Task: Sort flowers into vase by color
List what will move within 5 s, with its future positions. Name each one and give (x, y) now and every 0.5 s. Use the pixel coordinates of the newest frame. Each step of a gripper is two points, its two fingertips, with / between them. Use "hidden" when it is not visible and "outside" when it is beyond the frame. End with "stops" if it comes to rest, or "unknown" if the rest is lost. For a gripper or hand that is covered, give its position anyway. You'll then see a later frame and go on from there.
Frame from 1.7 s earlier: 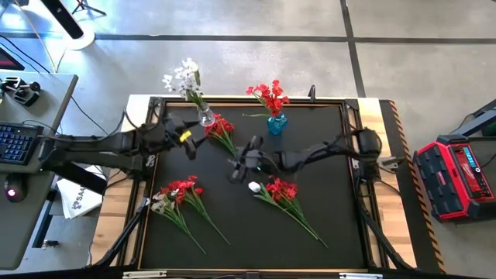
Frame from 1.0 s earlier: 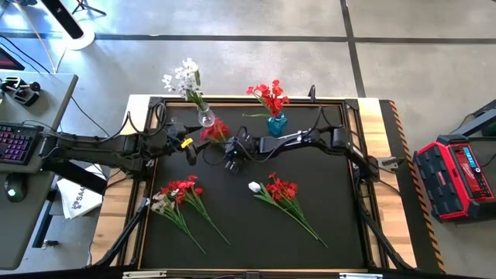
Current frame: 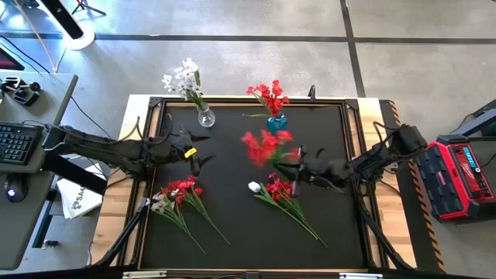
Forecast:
red flower bunch: (270, 150) (265, 167) (254, 180) (248, 181) (250, 182) (254, 180) (266, 162) (279, 140) (297, 108) (296, 93) (288, 96)
left gripper: (210, 137)/(215, 156) (232, 154)/(231, 174) (252, 168)/(248, 186) (254, 177)/(253, 182) (252, 172)/(252, 175) (251, 168)/(251, 172) (245, 166)/(244, 173) (238, 165)/(236, 175) (232, 164)/(231, 175) (231, 164)/(229, 176) (228, 162)/(227, 174)
right gripper: (277, 164)/(277, 167) (266, 169)/(266, 171) (255, 173)/(255, 176) (253, 174)/(253, 180) (261, 165)/(261, 181) (260, 168)/(260, 175) (265, 162)/(264, 165) (271, 152)/(270, 156) (281, 127)/(279, 130) (280, 116)/(279, 118) (281, 120)/(278, 125)

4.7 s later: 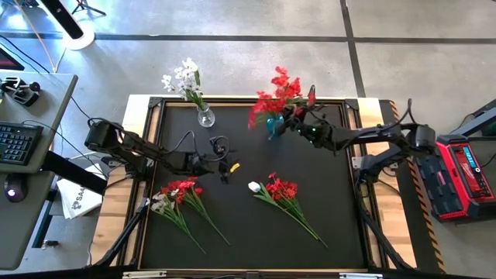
red flower bunch: (290, 93) (287, 98) (285, 103) (282, 108) stops
white tulip: (274, 201) (274, 201) (274, 201) (274, 201) (274, 201) (274, 201) (274, 201) (273, 201) (266, 197) (237, 186) (231, 173)
red flower bunch: (290, 200) (290, 200) (290, 200) (290, 200) (290, 200) (290, 200) (290, 199) (289, 196) (287, 189) (292, 192) (292, 192)
left gripper: (231, 164)/(229, 176) (226, 161)/(225, 172) (220, 158)/(221, 169) (215, 156)/(216, 165) (214, 167)/(214, 175) (213, 178)/(211, 185) (216, 183)/(213, 190) (221, 179)/(218, 188) (213, 178)/(210, 188) (213, 171)/(210, 188) (231, 168)/(227, 184)
right gripper: (277, 118)/(275, 120) (283, 121)/(280, 128) (290, 125)/(284, 137) (297, 128)/(289, 145) (287, 153)/(281, 168) (277, 178)/(272, 192) (272, 195)/(269, 205) (273, 199)/(271, 203) (267, 195)/(266, 198) (243, 185)/(243, 187) (236, 174)/(236, 176)

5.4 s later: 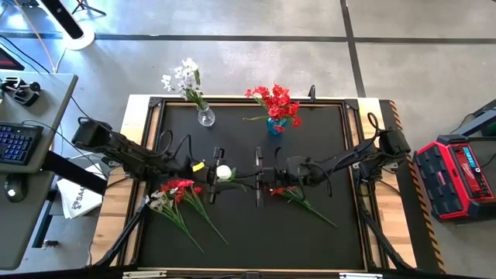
white tulip: (229, 176) (229, 178) (228, 179) (228, 172) (219, 148) (199, 107) (189, 82) (195, 80) (201, 84) (199, 80) (195, 75)
left gripper: (239, 174)/(235, 188) (237, 178)/(234, 187) (235, 181)/(234, 186) (232, 174)/(231, 176) (222, 151)/(222, 154) (207, 118)/(206, 121) (199, 98)/(197, 101) (202, 98)/(200, 100) (205, 99)/(203, 102) (202, 91)/(200, 93) (198, 82)/(196, 85)
right gripper: (235, 176)/(235, 178) (235, 177)/(235, 180) (236, 178)/(236, 182) (244, 173)/(245, 181) (252, 167)/(252, 178) (255, 165)/(251, 175) (257, 165)/(252, 174) (260, 168)/(255, 176) (261, 169)/(257, 177) (256, 165)/(250, 173) (256, 165)/(250, 173)

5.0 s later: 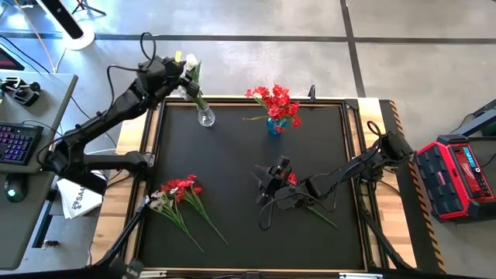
red flower bunch: (292, 192) (292, 192) (292, 192) (292, 192) (292, 192) (292, 192) (292, 192) (292, 192) (288, 188) (277, 172) (274, 146)
left gripper: (198, 82)/(196, 85) (198, 79)/(196, 82) (198, 76)/(196, 81) (197, 74)/(200, 85) (197, 72)/(204, 89) (201, 107)/(208, 126) (200, 131)/(207, 150) (201, 143)/(207, 162) stops
right gripper: (256, 165)/(250, 173) (256, 165)/(250, 173) (257, 166)/(252, 174) (266, 169)/(260, 180) (274, 173)/(267, 187) (286, 183)/(282, 195) (294, 189)/(288, 200) (295, 193)/(291, 201) (292, 194)/(290, 197) (286, 184)/(285, 186) (281, 162)/(280, 164)

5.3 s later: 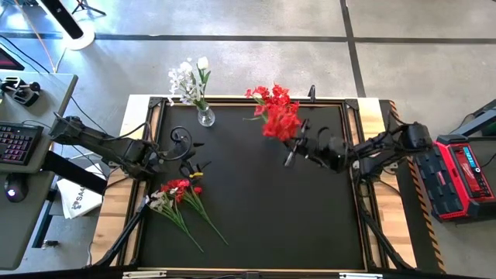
red flower bunch: (283, 109) (283, 102) (284, 102) (284, 102) (284, 103) (283, 102) (283, 102) (279, 100) (276, 98) stops
red flower bunch: (281, 123) (277, 93) (274, 91) (284, 100) (297, 105) (295, 102) (295, 101) (295, 92) (295, 83) (295, 85) (296, 92)
right gripper: (281, 139)/(279, 141) (277, 115)/(276, 117) (277, 113)/(276, 115) (286, 114)/(280, 124) (295, 114)/(283, 130) (293, 104)/(284, 121) (297, 101)/(291, 116) (294, 100)/(289, 110) (291, 99)/(288, 105) (287, 102)/(285, 106) (289, 106)/(283, 118)

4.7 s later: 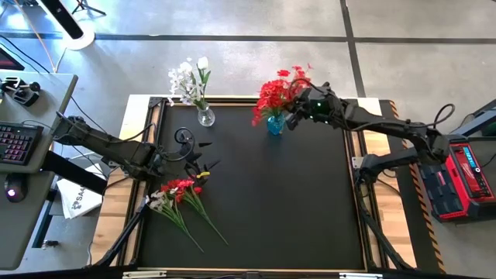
small white flower bunch: (170, 212) (170, 212) (170, 212) (170, 212) (170, 212) (170, 212) (170, 212) (170, 212) (172, 208) (177, 201) (177, 201)
red flower sprig with long leaf: (266, 107) (265, 107) (264, 106) (262, 95) (264, 100) stops
left gripper: (212, 143)/(220, 160) (212, 143)/(220, 160) (213, 144)/(222, 162) (215, 146)/(223, 164) (214, 146)/(222, 164) (208, 155)/(215, 172) (196, 185)/(195, 199) (184, 215)/(175, 226) (184, 217)/(181, 221) (191, 211)/(188, 214) (193, 210)/(191, 213)
right gripper: (285, 105)/(283, 109) (292, 108)/(284, 124) (284, 109)/(268, 122) (277, 91)/(261, 105) (272, 112)/(258, 125) (264, 149)/(257, 161) (261, 160)/(258, 174) (258, 172)/(258, 186) (262, 182)/(263, 196) (263, 187)/(266, 200) (264, 187)/(266, 201)

